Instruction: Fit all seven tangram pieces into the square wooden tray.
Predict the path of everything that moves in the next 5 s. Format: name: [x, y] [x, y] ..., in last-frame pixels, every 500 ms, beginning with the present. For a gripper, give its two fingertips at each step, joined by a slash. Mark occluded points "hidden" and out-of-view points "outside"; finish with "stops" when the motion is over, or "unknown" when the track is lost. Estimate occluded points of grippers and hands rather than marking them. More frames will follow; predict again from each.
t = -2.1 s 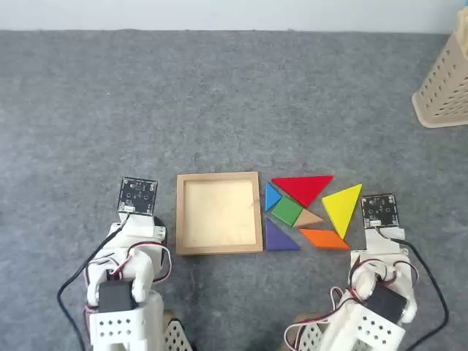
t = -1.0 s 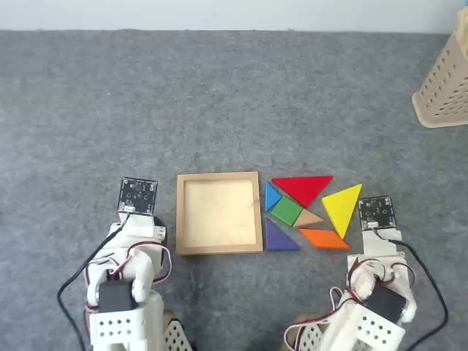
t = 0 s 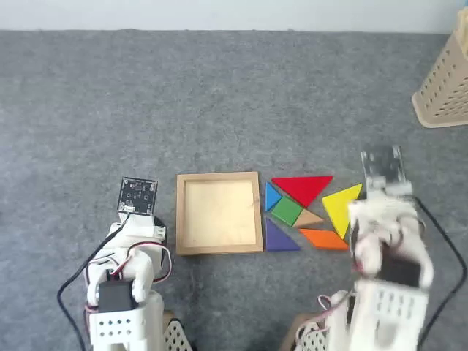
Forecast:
large yellow triangle: [342, 207] [342, 207] [342, 206] [343, 204] [349, 200] [351, 197] [296, 159] [227, 184] [224, 195] stops
right gripper: [369, 219]/[375, 219] [332, 190]/[343, 189] [324, 188]/[339, 188] [326, 187]/[345, 187] [340, 187]/[356, 188] [348, 187]/[358, 189] [292, 165]/[301, 159] [228, 190]/[233, 181] [225, 201]/[229, 190] [225, 202]/[230, 188] [226, 197]/[233, 184]

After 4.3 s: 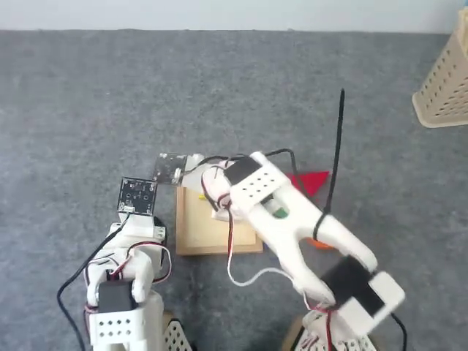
large yellow triangle: [226, 197] [223, 195] [220, 194] [217, 192] [217, 192] [217, 192] [221, 192] [226, 192] [230, 190] stops
small tan triangle: hidden hidden hidden [307, 219] [307, 219] hidden hidden [316, 219] hidden [317, 219] [317, 219]
small blue triangle: hidden hidden hidden hidden [271, 196] [271, 196] [276, 196] [283, 195] [288, 193] stops
green square: [287, 211] [287, 211] [287, 211] [287, 211] [287, 211] [287, 211] [290, 211] [293, 211] [298, 210] stops
medium purple triangle: hidden hidden hidden [278, 238] [278, 238] [278, 238] [287, 238] [298, 238] [303, 241] stops
square wooden tray: [219, 213] [219, 213] [219, 213] [219, 213] [219, 213] [219, 213] [225, 213] [233, 214] [238, 214] stops
right gripper: [224, 203]/[229, 190] [225, 199]/[232, 186] [226, 195]/[235, 182] [227, 190]/[238, 178] [246, 171]/[257, 160] [250, 188]/[263, 178] [256, 190]/[268, 182] [263, 187]/[274, 181] [269, 176]/[282, 169] [309, 184]/[324, 179] [309, 188]/[322, 178]

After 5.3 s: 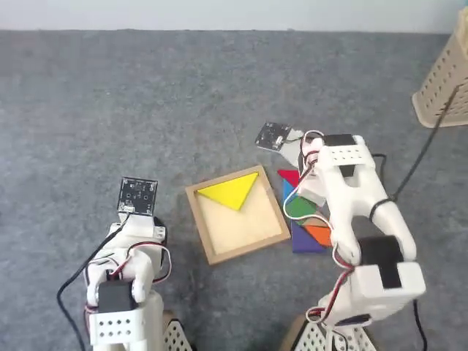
large red triangle: [309, 182] [311, 174] [322, 167] [345, 162] [359, 163] [358, 164] [344, 162] [330, 160] [270, 185] [221, 210] [220, 215]
right gripper: [309, 191]/[320, 177] [309, 184]/[321, 171] [316, 173]/[331, 162] [334, 162]/[352, 153] [351, 158]/[366, 154] [353, 157]/[363, 156] [338, 156]/[348, 155] [323, 156]/[333, 154] [263, 183]/[272, 180] [213, 211]/[222, 206] [213, 209]/[229, 201]

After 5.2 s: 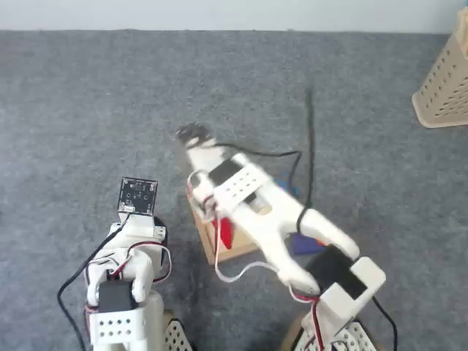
right gripper: [215, 206]/[233, 197] [225, 194]/[244, 186] [241, 195]/[260, 187] [235, 202]/[253, 193] [231, 206]/[248, 197] [231, 206]/[248, 197] [231, 205]/[248, 195] [234, 200]/[252, 191] [243, 196]/[260, 188] [272, 197]/[290, 190] [301, 197]/[320, 192]

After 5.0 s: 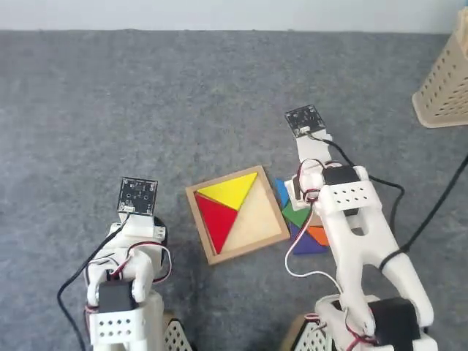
orange parallelogram: [328, 237] [328, 237] [328, 237] [328, 237] [329, 237] [335, 236] [349, 234] [345, 232] [340, 232] [317, 211] [279, 193]
small tan triangle: [318, 220] [318, 220] [318, 220] [318, 220] [318, 220] hidden hidden hidden hidden [339, 196] [339, 196]
right gripper: [301, 197]/[320, 192] [312, 197]/[331, 192] [318, 210]/[332, 196] [319, 229]/[332, 214] [319, 235]/[332, 219] [326, 232]/[340, 217] [344, 225]/[361, 215] [336, 224]/[353, 215] [332, 224]/[345, 217] [309, 203]/[321, 198] [271, 186]/[282, 181]

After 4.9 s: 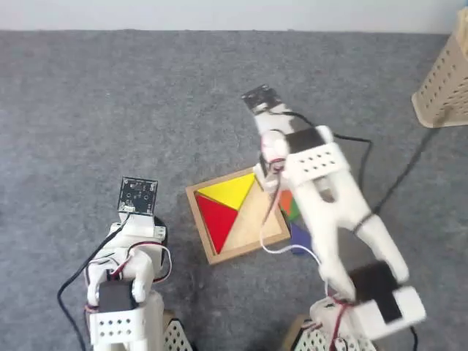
orange parallelogram: [282, 192] [267, 197] [263, 198] [261, 200] [259, 202] [259, 201] [258, 199] stops
right gripper: [273, 185]/[285, 180] [259, 190]/[271, 185] [254, 192]/[267, 186] [252, 190]/[268, 184] [253, 191]/[271, 185] [267, 192]/[284, 185] [296, 190]/[312, 181] [324, 189]/[338, 179] [338, 196]/[351, 183] [332, 199]/[343, 187] [329, 196]/[336, 188]

